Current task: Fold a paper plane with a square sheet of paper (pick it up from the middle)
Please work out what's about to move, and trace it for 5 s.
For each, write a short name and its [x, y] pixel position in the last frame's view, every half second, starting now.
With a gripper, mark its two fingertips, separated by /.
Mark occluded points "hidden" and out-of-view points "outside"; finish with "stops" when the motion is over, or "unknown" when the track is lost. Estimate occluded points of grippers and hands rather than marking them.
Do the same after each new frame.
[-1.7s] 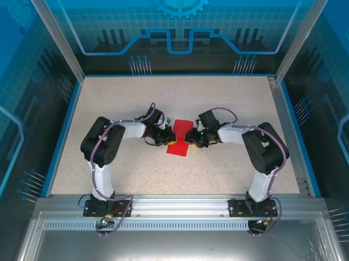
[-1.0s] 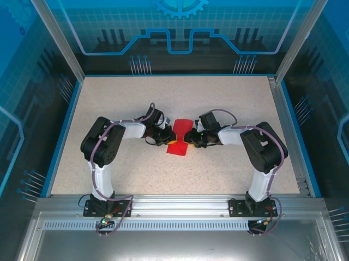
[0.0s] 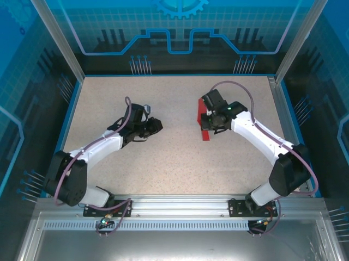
red folded paper sheet: [204, 120] [198, 130] [192, 140] [188, 144] [186, 143] stops
robot's left gripper: [159, 127]/[162, 126] [141, 129]/[146, 127] [141, 133]/[148, 129] [154, 135]/[160, 130] [162, 131]/[166, 128] [176, 136]/[179, 134] [180, 133]/[182, 131] [179, 137]/[181, 135] stops
robot's right gripper: [205, 125]/[207, 125] [198, 143]/[200, 141] [179, 144]/[185, 143] [183, 152]/[185, 153] [177, 151]/[180, 152] [195, 148]/[203, 151] [192, 155]/[199, 157] [191, 156]/[198, 158] [191, 155]/[198, 158] [188, 150]/[195, 153] [187, 143]/[194, 146]

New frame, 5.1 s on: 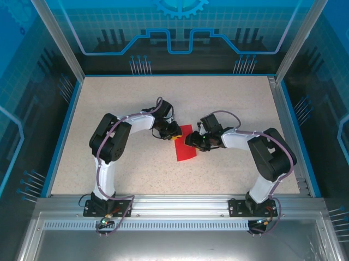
robot's left gripper: [178, 138]/[181, 136] [178, 138]/[181, 137] [180, 133]/[184, 131] [176, 137]/[184, 136] [185, 159]/[193, 164] [185, 153]/[193, 158] [187, 153]/[188, 154] [186, 149]/[186, 149] [184, 148]/[185, 148] [183, 150]/[184, 150] [182, 151]/[182, 151]
robot's right gripper: [186, 143]/[192, 146] [190, 142]/[193, 144] [190, 144]/[190, 145] [188, 144]/[190, 146] [188, 144]/[189, 145] [189, 145]/[190, 146] [189, 144]/[190, 145] [194, 139]/[198, 142] [198, 137]/[200, 139] [189, 130]/[191, 131] [185, 133]/[186, 134]

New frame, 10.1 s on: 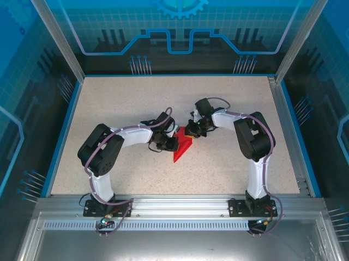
robot's right gripper: [185, 136]/[187, 136] [185, 135]/[187, 136] [191, 131]/[192, 131] [178, 158]/[178, 158] [175, 159]/[175, 159] [174, 158]/[174, 158] [173, 159]/[173, 159] [173, 158]/[173, 158] [174, 161]/[174, 161] [176, 156]/[176, 156] [177, 156]/[177, 156]

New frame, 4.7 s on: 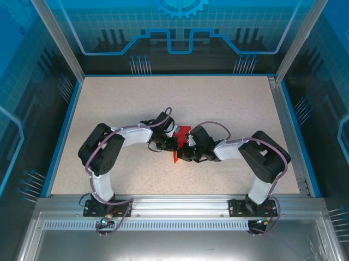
robot's right gripper: [177, 156]/[177, 156] [177, 156]/[177, 156] [179, 151]/[179, 151] [180, 152]/[180, 152] [184, 144]/[184, 144] [185, 148]/[185, 148] [188, 140]/[188, 140] [189, 144]/[189, 144] [188, 138]/[188, 138] [191, 142]/[191, 142] [186, 141]/[186, 141]

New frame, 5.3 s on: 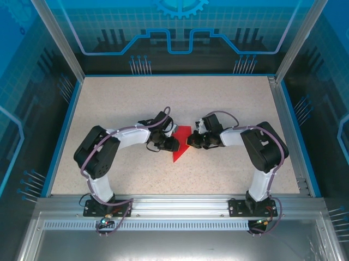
robot's left gripper: [171, 148]/[177, 149] [176, 148]/[179, 147] [181, 155]/[183, 153] [177, 160]/[179, 160] [175, 158]/[178, 157] [176, 159]/[178, 158] stops
robot's right gripper: [187, 144]/[187, 144] [187, 144]/[187, 144] [187, 144]/[187, 144] [187, 144]/[187, 144] [187, 144]/[187, 144] [187, 144]/[187, 144] [183, 142]/[183, 142] [181, 151]/[181, 151] [191, 143]/[191, 143] [183, 141]/[183, 141] [182, 148]/[182, 148]

